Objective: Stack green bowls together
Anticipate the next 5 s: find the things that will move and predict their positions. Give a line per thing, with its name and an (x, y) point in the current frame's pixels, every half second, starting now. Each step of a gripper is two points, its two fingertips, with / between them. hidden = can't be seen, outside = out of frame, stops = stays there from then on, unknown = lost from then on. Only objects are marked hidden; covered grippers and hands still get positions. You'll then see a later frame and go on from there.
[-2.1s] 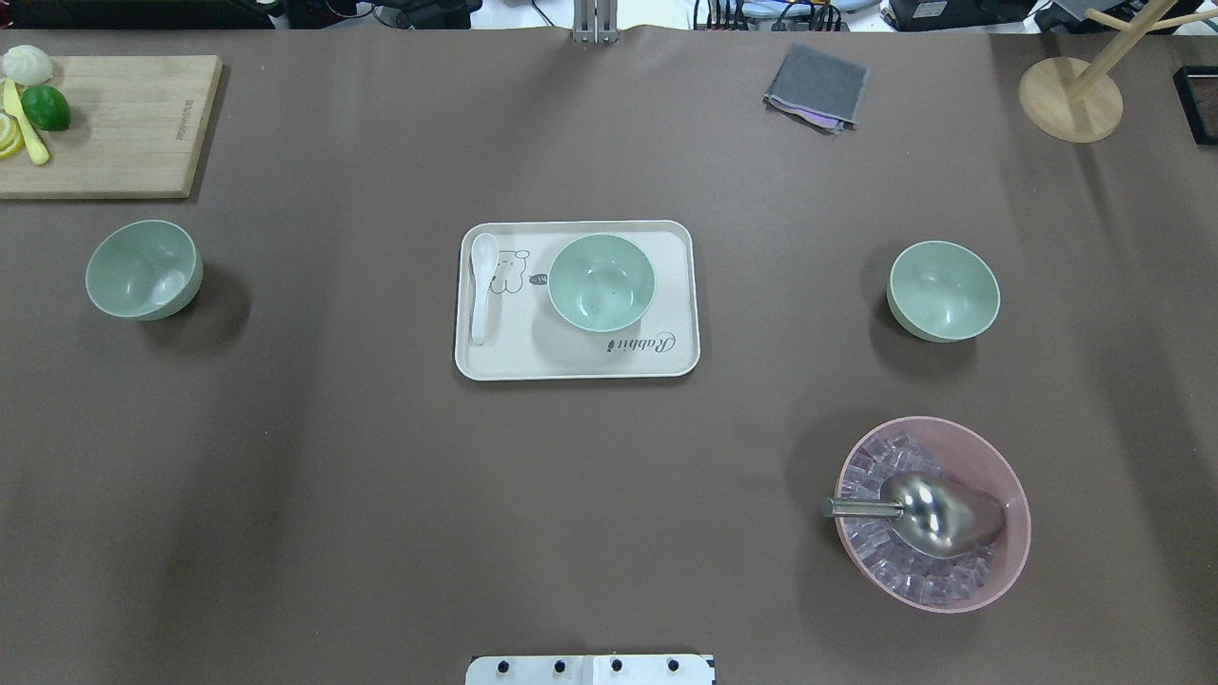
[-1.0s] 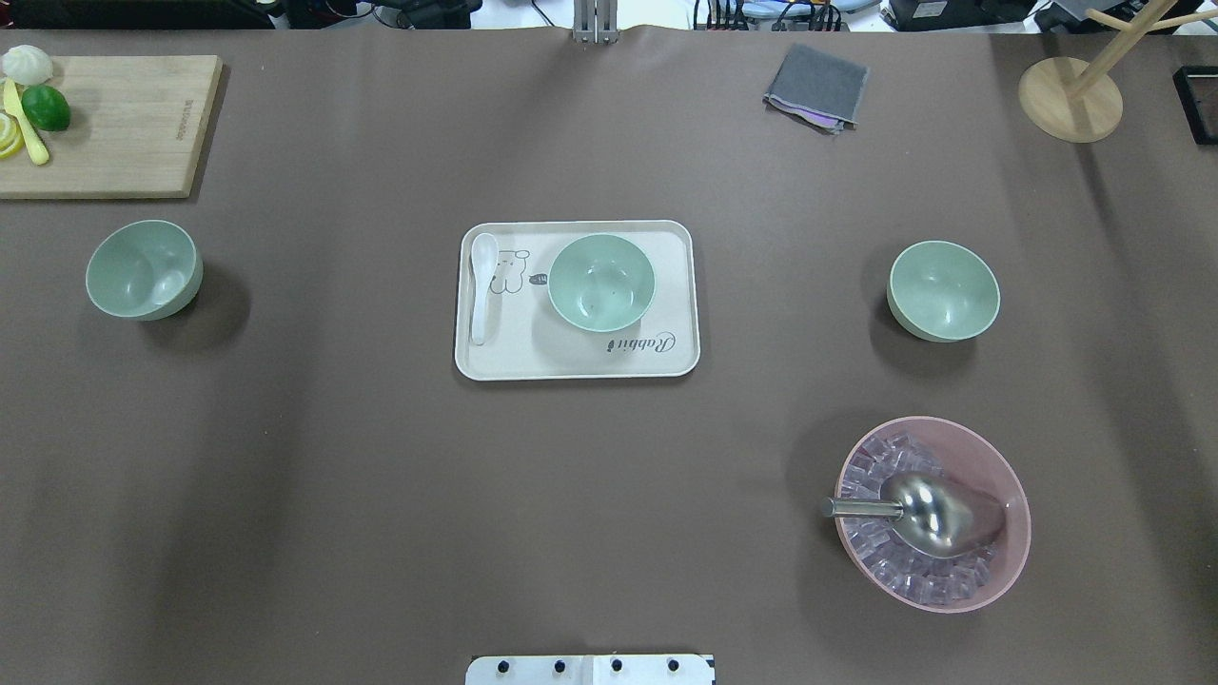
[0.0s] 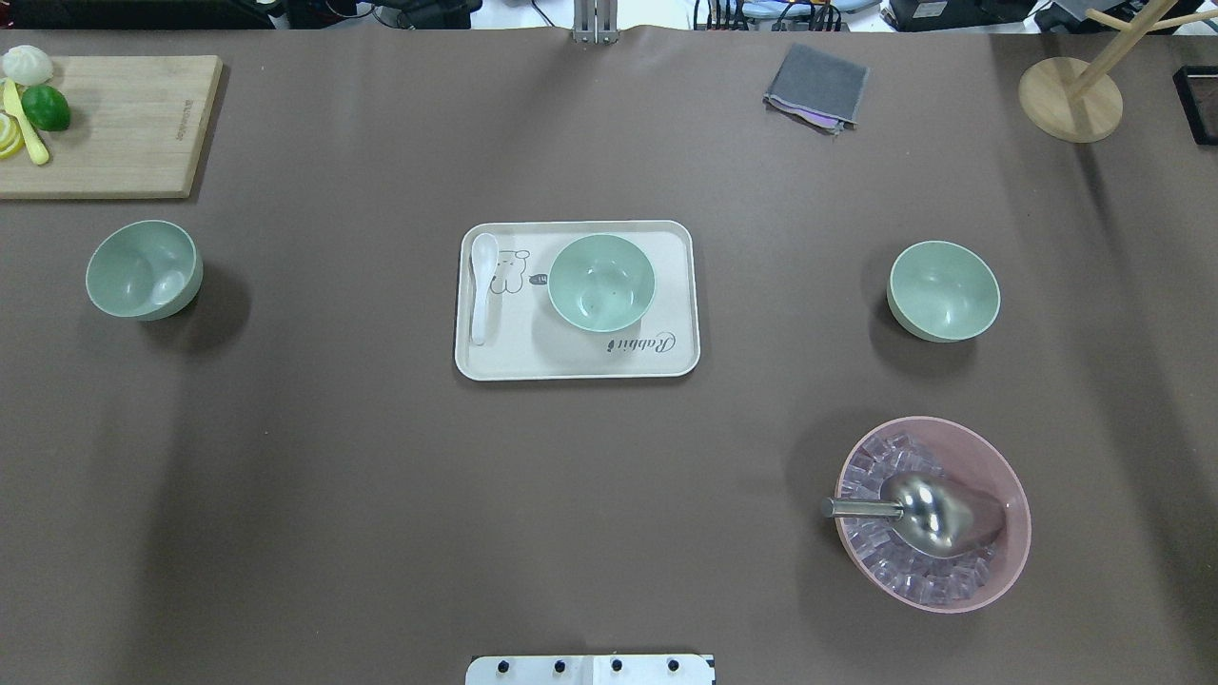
green bowl: (145, 270) (145, 270) (146, 270) (148, 270) (148, 270) (150, 268) (164, 256) (250, 235) (433, 252) (505, 261) (576, 270)
robot's left gripper: outside outside (34, 232)/(88, 239) (99, 247)/(125, 251) (93, 260)/(112, 263) (103, 261)/(105, 261) (119, 245)/(121, 246) (190, 226)/(193, 226) (383, 248)/(385, 248) (494, 258)/(497, 258) (528, 275)/(531, 274)

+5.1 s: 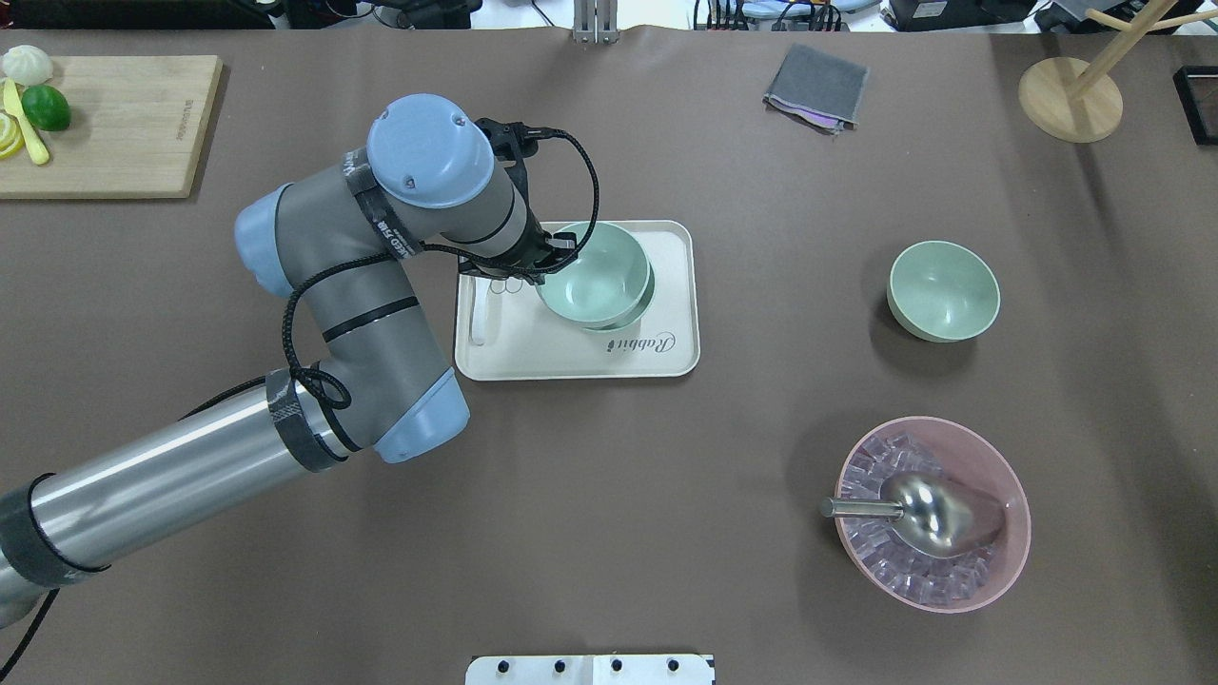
robot's left gripper: (535, 275)/(538, 275) (542, 272)/(545, 272) (546, 273)/(549, 273) (546, 275)/(549, 274) (546, 278)/(549, 277) (549, 283)/(552, 283) (548, 284)/(560, 282) (508, 273)/(574, 267) (347, 250)/(420, 259) (74, 190)/(149, 217) outside/(18, 213)
robot's right gripper: outside outside outside outside outside outside outside outside (1169, 299)/outside (1056, 288)/(1126, 282) (967, 296)/(1035, 294)

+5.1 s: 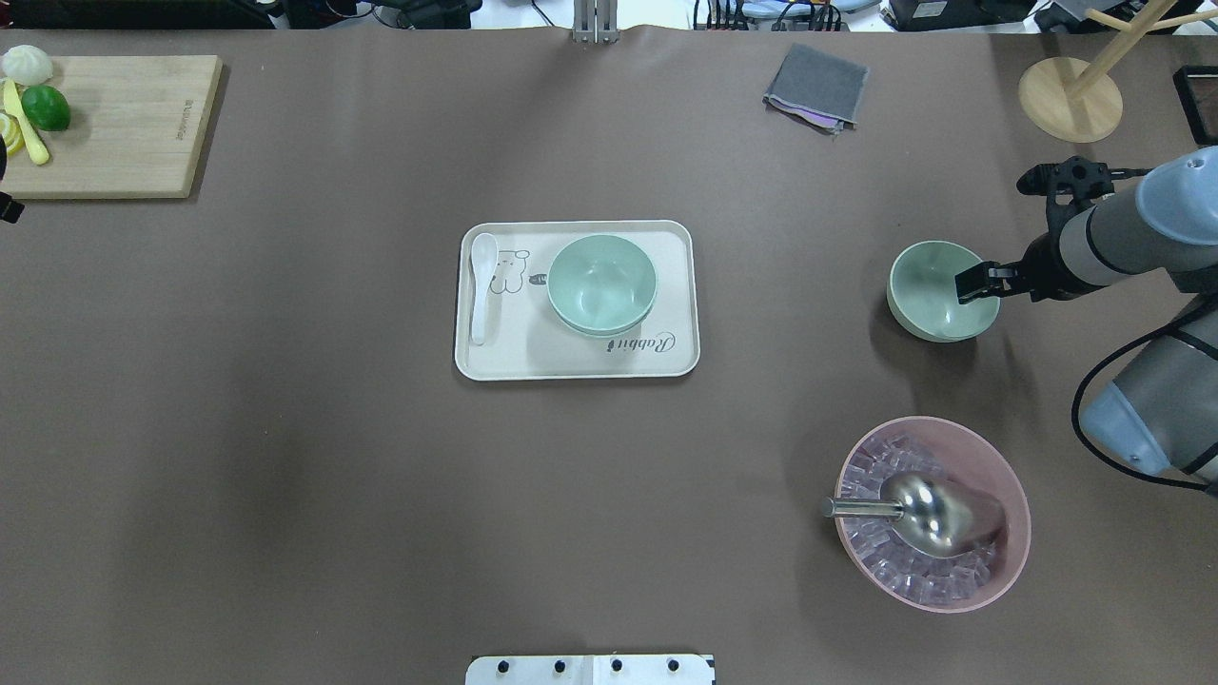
green bowl: (942, 291) (942, 291) (942, 291) (940, 295) (883, 254) (826, 227) (690, 239) (626, 252) (600, 264) (597, 273) (599, 276)
robot's left gripper: outside/(13, 213) outside/(9, 213) outside/(10, 212) outside/(13, 215) outside outside outside stops
robot's right gripper: (962, 298)/(1029, 296) (967, 302)/(1016, 303) (978, 302)/(997, 303) (978, 297)/(982, 297) (922, 250)/(926, 250) (833, 233)/(837, 233) (733, 252)/(738, 253) (665, 259)/(669, 260) (653, 274)/(657, 275) (649, 284)/(653, 285) (651, 286)/(655, 287)

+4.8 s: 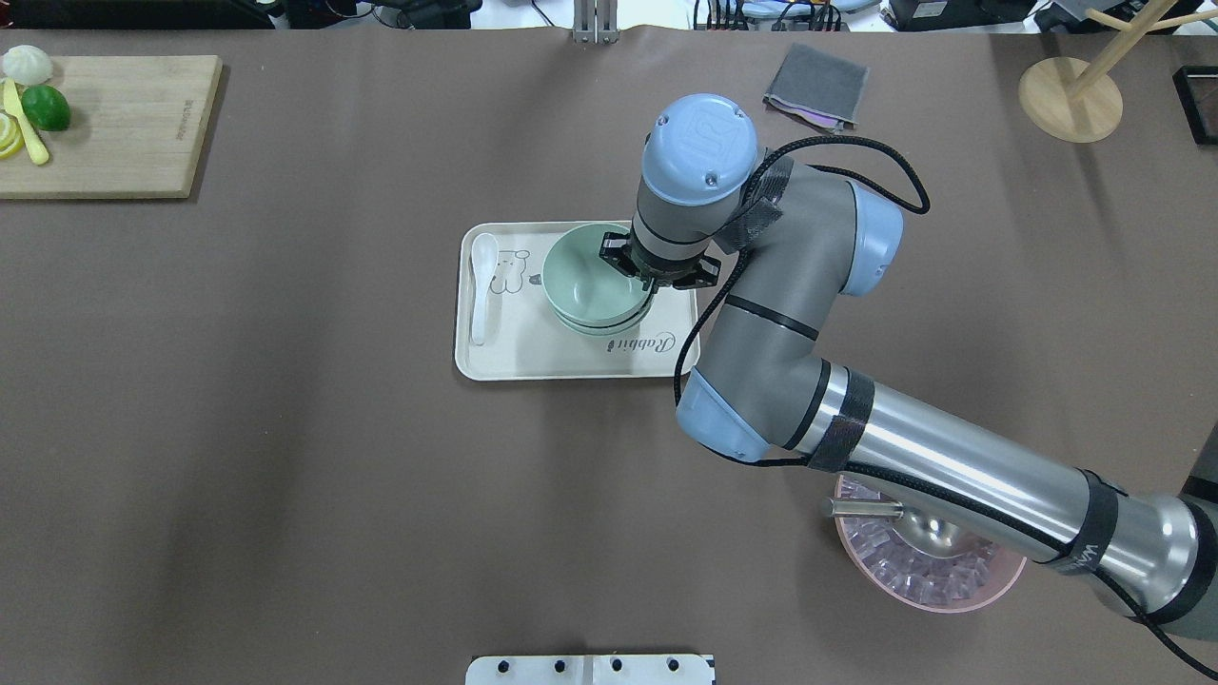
robot's right gripper: (651, 285)/(655, 286) (652, 287)/(656, 288) (649, 288)/(654, 289) (627, 275)/(680, 287) (651, 252)/(723, 262) (795, 221)/(867, 218) (1023, 233)/(1097, 215) outside outside outside outside

